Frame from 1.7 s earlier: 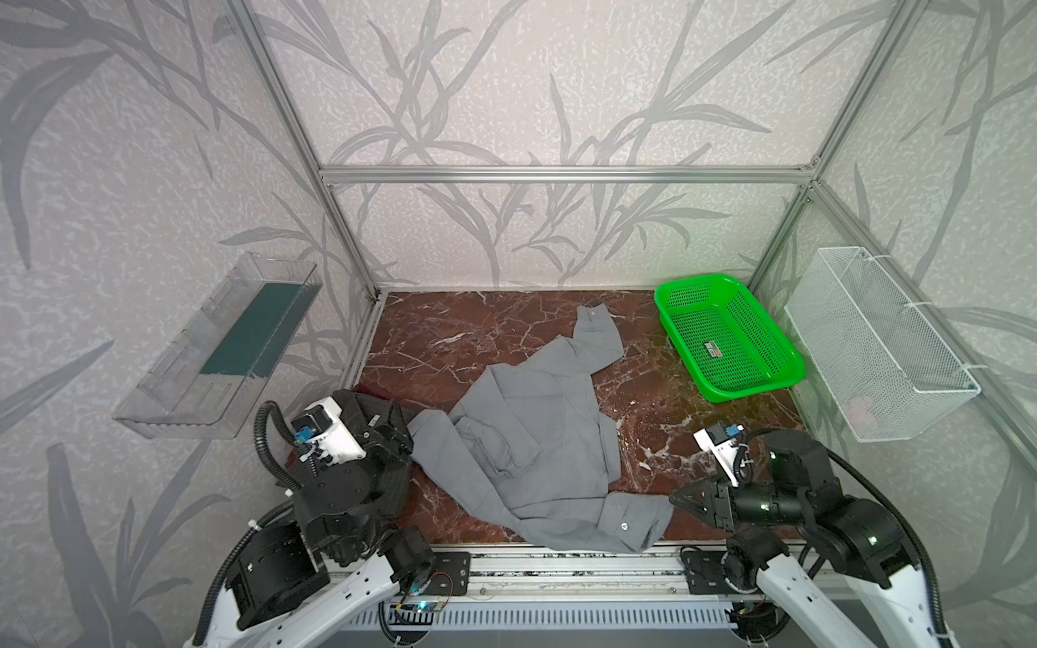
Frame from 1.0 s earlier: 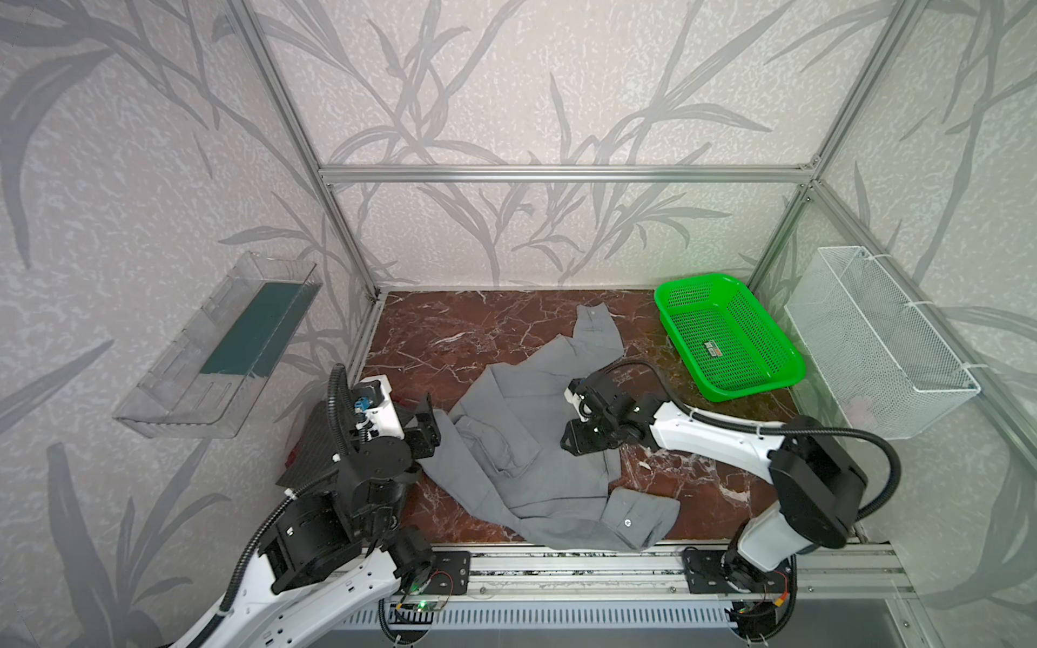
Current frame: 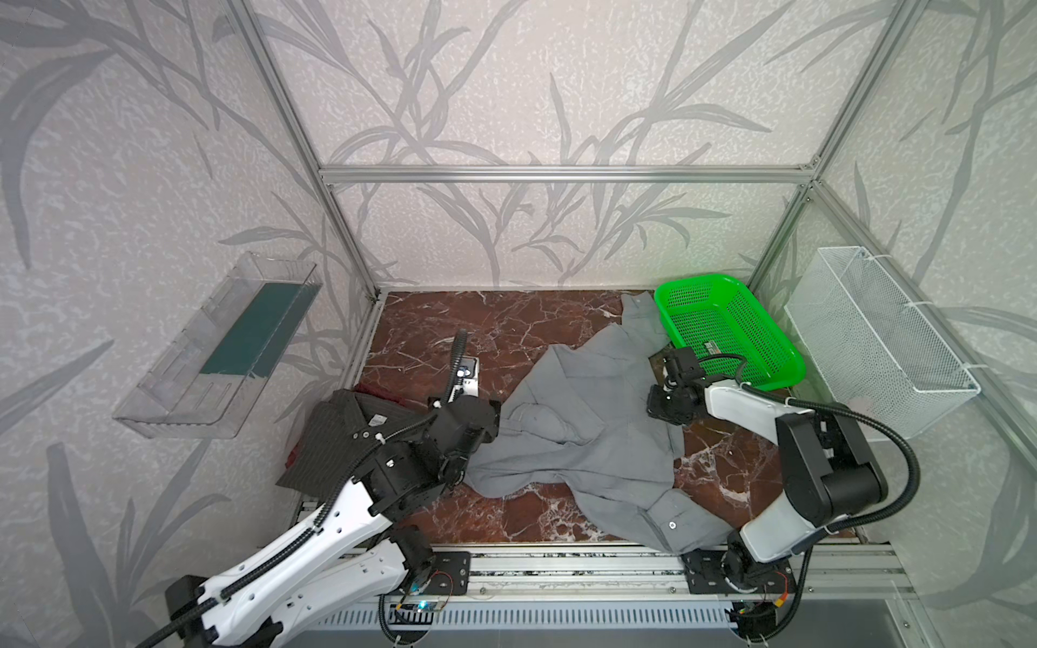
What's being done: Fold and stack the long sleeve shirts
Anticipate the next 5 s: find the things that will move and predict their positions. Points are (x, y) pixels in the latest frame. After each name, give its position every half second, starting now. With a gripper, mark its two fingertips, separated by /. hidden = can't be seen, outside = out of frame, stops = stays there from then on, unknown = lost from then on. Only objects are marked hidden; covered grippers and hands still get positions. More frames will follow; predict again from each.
grey long sleeve shirt: (599, 426) (599, 426) (599, 426) (599, 426) (599, 426) (597, 426) (584, 421) (577, 415) stops
robot's left gripper: (454, 389)/(492, 393) (507, 402)/(544, 418) (568, 432)/(596, 463) (570, 437)/(590, 464) (572, 432)/(578, 440) (565, 420)/(565, 420) (495, 355)/(495, 355) (444, 347)/(444, 347) (443, 351)/(443, 351) (441, 335)/(455, 329) (427, 381)/(446, 371)
robot's right gripper: (646, 409)/(656, 413) (636, 393)/(653, 396) (666, 367)/(692, 373) (674, 369)/(700, 374) (675, 371)/(700, 376) (664, 384)/(687, 391) (636, 399)/(656, 408) (622, 406)/(642, 413) (628, 382)/(648, 389) (648, 368)/(666, 377) (564, 385)/(583, 384)

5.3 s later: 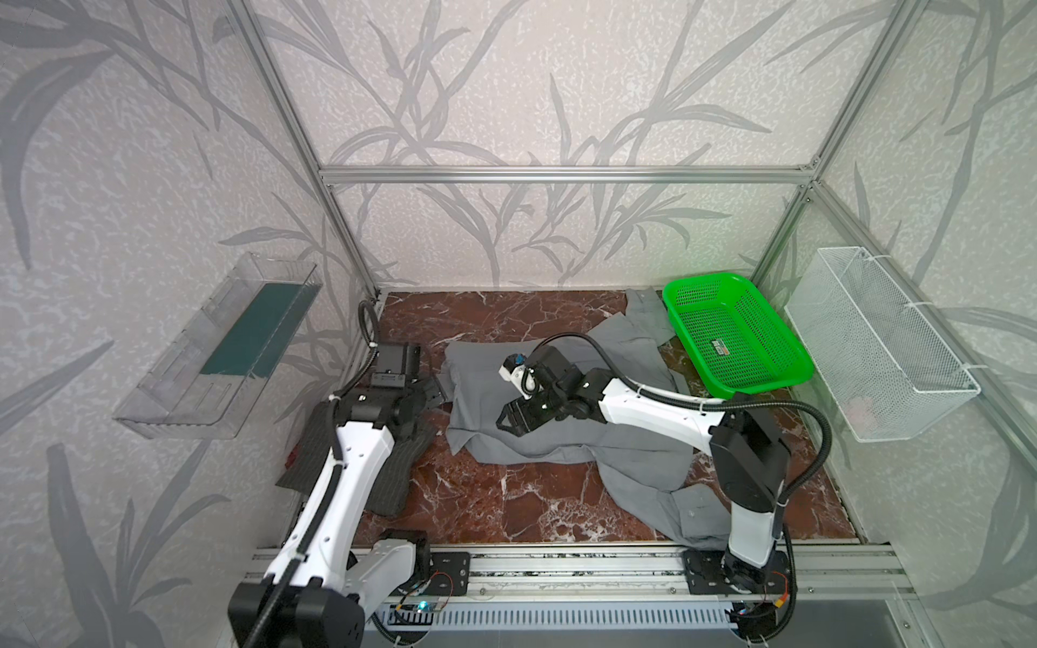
grey long sleeve shirt: (583, 411) (579, 418) (576, 423) (575, 424) (578, 417) (579, 401) (578, 382) stops
robot's left gripper: (410, 402)/(435, 388) (395, 416)/(424, 400) (400, 426)/(433, 406) (434, 437)/(466, 422) (458, 432)/(488, 420) (474, 397)/(502, 388) (461, 355)/(490, 345) (453, 392)/(488, 377) (440, 414)/(479, 405) stops
robot's right gripper: (499, 424)/(516, 414) (469, 487)/(482, 472) (485, 519)/(499, 497) (556, 413)/(573, 411) (608, 407)/(627, 411) (612, 371)/(629, 378) (610, 362)/(632, 369) (664, 433)/(697, 443) (679, 492)/(709, 498) (682, 496)/(699, 499) (661, 479)/(685, 483)

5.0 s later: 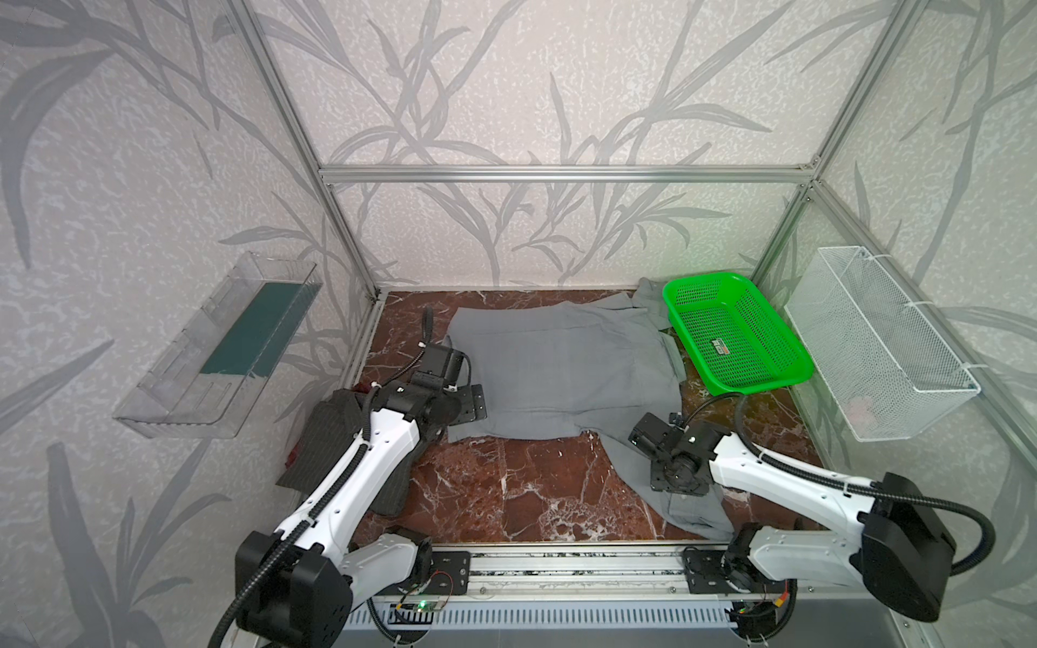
robot's right gripper: (661, 479)/(685, 483) (672, 498)/(690, 500) (676, 499)/(680, 499) (687, 499)/(687, 499) (673, 496)/(699, 500) (677, 509)/(696, 511) (679, 509)/(681, 509) (683, 502)/(707, 506) (683, 512)/(707, 514) (693, 520)/(707, 521) (701, 524)/(701, 524)

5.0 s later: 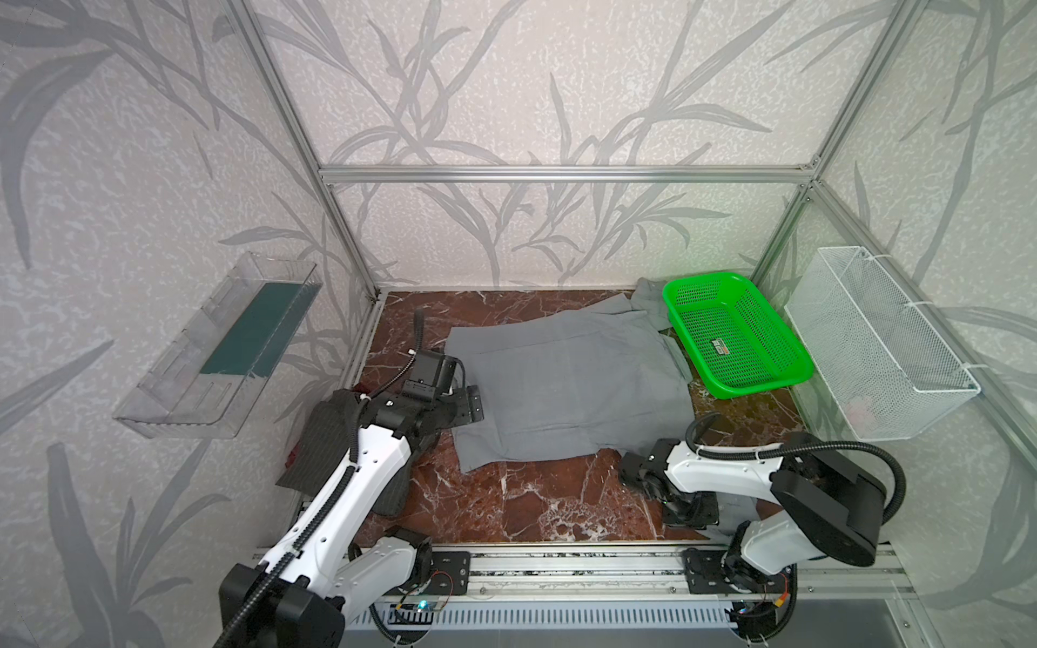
robot's left gripper: (439, 412)/(478, 404) (446, 409)/(483, 401) (438, 412)/(476, 404) (438, 414)/(477, 406) (439, 416)/(478, 409) (447, 433)/(486, 426) (463, 461)/(501, 456) (460, 473)/(500, 469) (462, 464)/(499, 459) (466, 460)/(494, 454) (466, 462)/(487, 455)
robot's right gripper: (701, 524)/(701, 524) (613, 463)/(613, 463) (604, 459)/(623, 461) (610, 489)/(628, 486) (624, 496)/(625, 495) (632, 476)/(632, 476) (676, 414)/(676, 414) (690, 374)/(690, 374) (697, 371)/(697, 371) stops

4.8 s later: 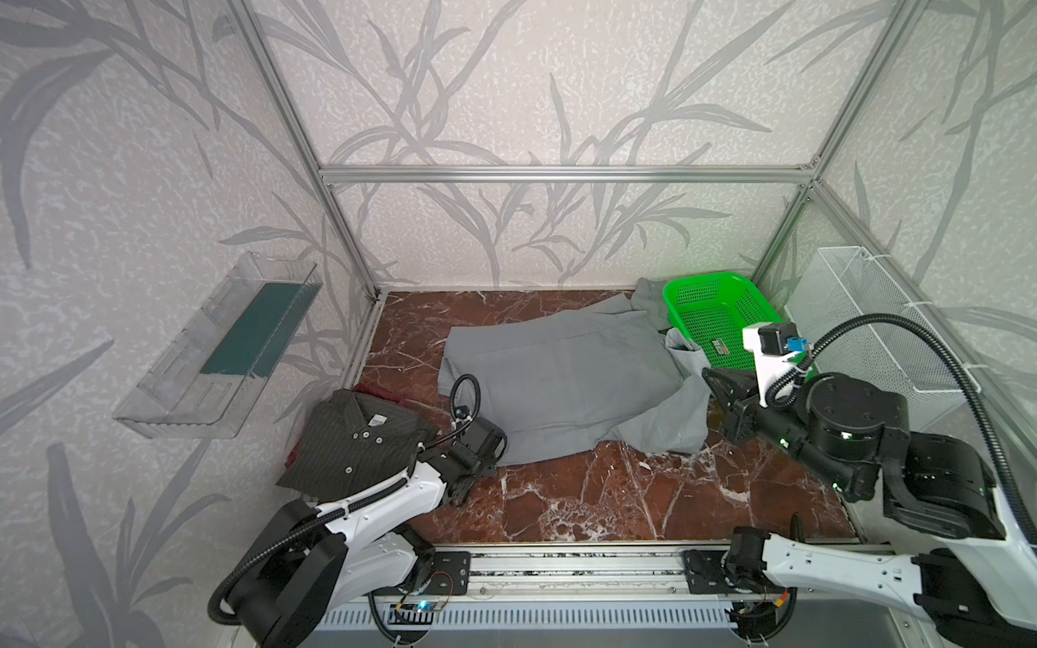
grey long sleeve shirt: (572, 381) (574, 381) (575, 381) (577, 381) (575, 381) (572, 381) (572, 381) (576, 379) (581, 373) (579, 363) (577, 358)
robot's left gripper: (469, 458)/(486, 454) (465, 465)/(480, 459) (463, 467)/(463, 467) (454, 478)/(471, 472) (452, 479)/(476, 467) (465, 468)/(474, 463) (472, 465)/(472, 465) (464, 460)/(465, 460) (455, 449)/(455, 449) (443, 434)/(444, 434) (438, 419)/(438, 419)
robot's right gripper: (701, 371)/(701, 371) (704, 371)/(704, 371) (712, 367)/(712, 367) (713, 361)/(713, 360) (705, 363)/(705, 363) (697, 364)/(697, 364) (698, 364)/(698, 364) (703, 361)/(703, 361) (725, 325)/(725, 324) (674, 265)/(674, 265) (648, 223)/(648, 223)

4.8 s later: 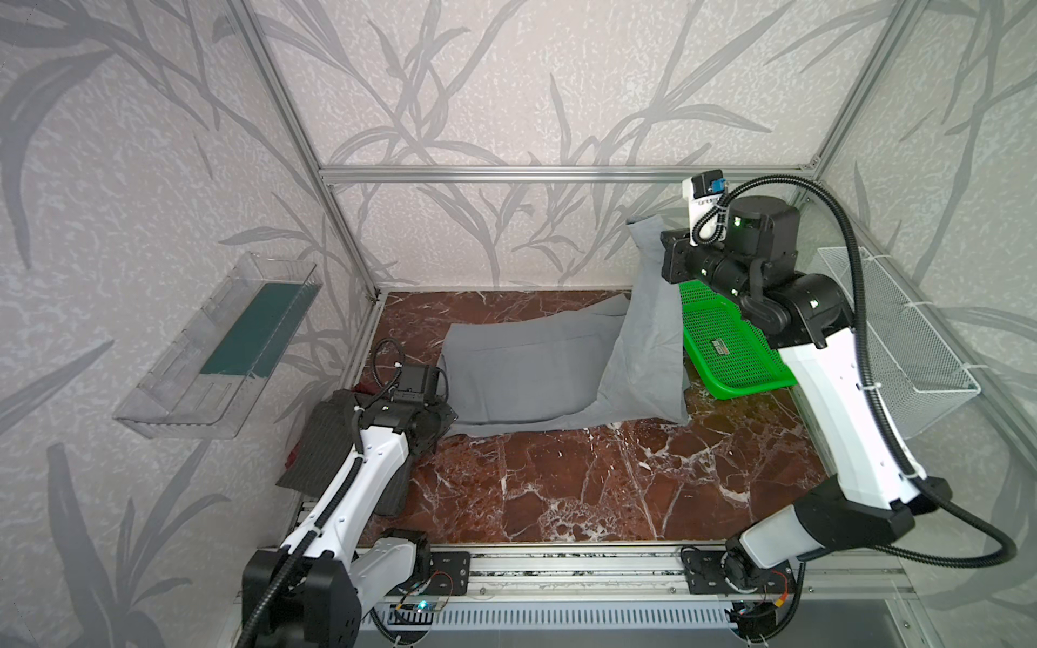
grey long sleeve shirt: (578, 358) (575, 358) (575, 358) (574, 355) (569, 358) (565, 364) (563, 366) (562, 366) (562, 370) stops
robot's left gripper: (439, 425)/(439, 425) (439, 410)/(439, 410) (441, 406)/(441, 406) (439, 401)/(440, 401) (427, 395)/(445, 383) (423, 400)/(447, 384) (420, 406)/(444, 391) (417, 403)/(442, 388) (424, 402)/(452, 386) (465, 435)/(497, 418) (498, 486)/(531, 472)
robot's right gripper: (660, 236)/(660, 236) (633, 230)/(633, 230) (632, 222)/(632, 222) (627, 209)/(627, 209) (613, 226)/(614, 226) (597, 261)/(597, 261) (556, 312)/(556, 312) (549, 355)/(549, 355) (536, 404)/(540, 403) (545, 404)/(569, 397) (583, 391)/(607, 389)

